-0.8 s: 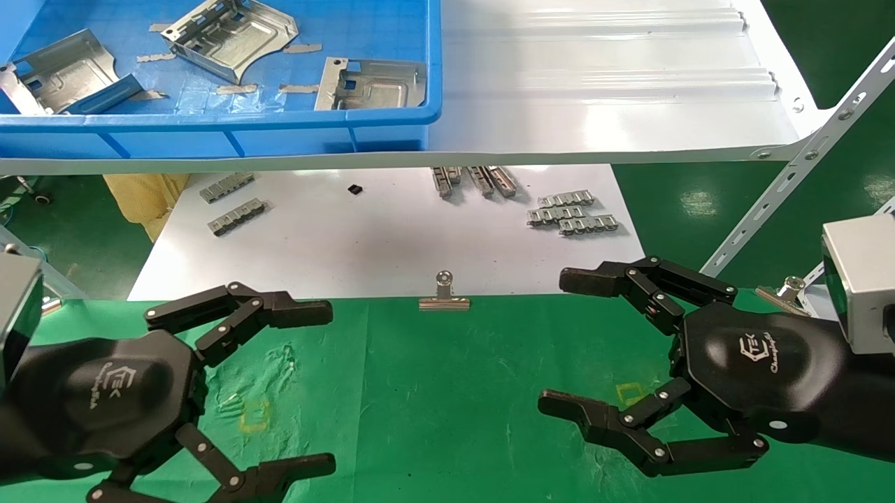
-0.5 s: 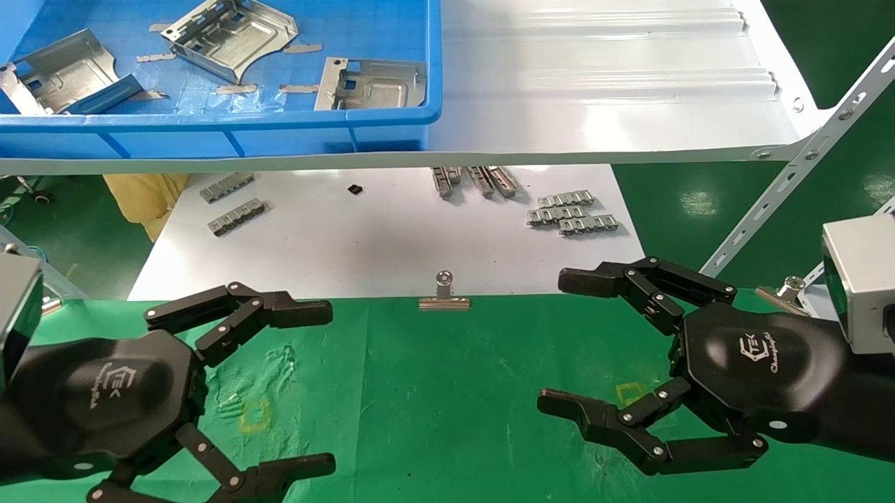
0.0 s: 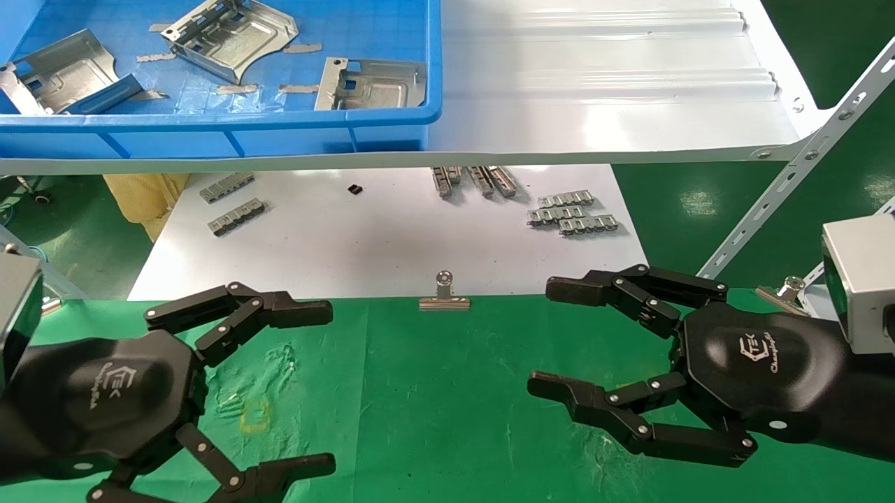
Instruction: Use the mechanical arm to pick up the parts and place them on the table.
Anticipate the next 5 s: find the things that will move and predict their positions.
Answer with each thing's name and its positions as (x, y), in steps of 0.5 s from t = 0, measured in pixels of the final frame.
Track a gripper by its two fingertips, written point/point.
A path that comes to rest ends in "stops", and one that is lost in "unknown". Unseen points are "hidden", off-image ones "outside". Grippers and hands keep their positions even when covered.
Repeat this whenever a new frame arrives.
stamped silver metal bracket: (231, 35) (231, 35) (231, 35) (231, 35) (231, 36) (232, 30) (272, 37) (289, 158) (274, 348) (265, 379) (257, 404)
robot's left gripper: (316, 457)/(315, 332) (309, 286)/(291, 190) (285, 9)/outside (239, 8)/outside (230, 19)/outside (218, 11)/(195, 0) outside (295, 86)/(291, 73) (285, 302)/(285, 292) (273, 370)/(274, 360) (272, 352)/(273, 334)
robot's right gripper: (539, 381)/(552, 281) (530, 351)/(537, 301) (529, 331)/(531, 318) (529, 329)/(530, 319) (529, 346)/(535, 305) (537, 376)/(549, 285) (546, 393)/(560, 275) stops

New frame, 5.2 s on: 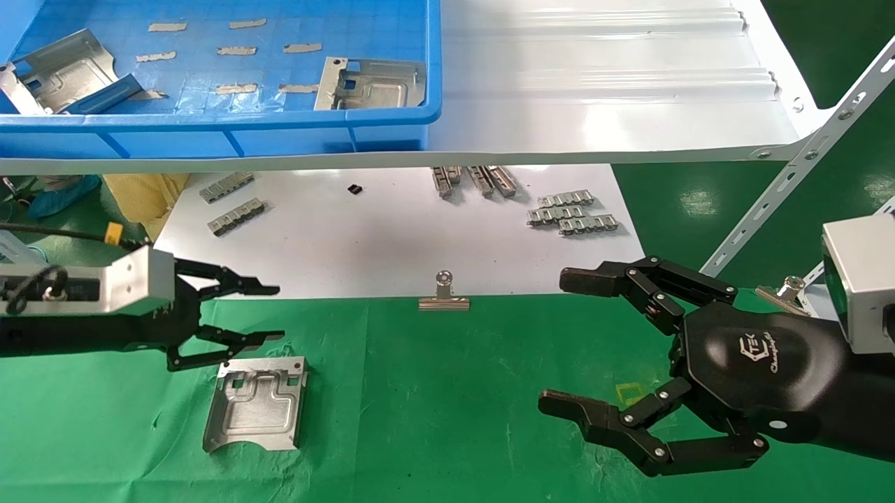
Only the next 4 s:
robot's left gripper: (273, 339)/(272, 313) (278, 343)/(274, 292) (298, 346)/(288, 278) (312, 354)/(300, 276) (317, 389)/(308, 293) (316, 461)/(316, 333) stops

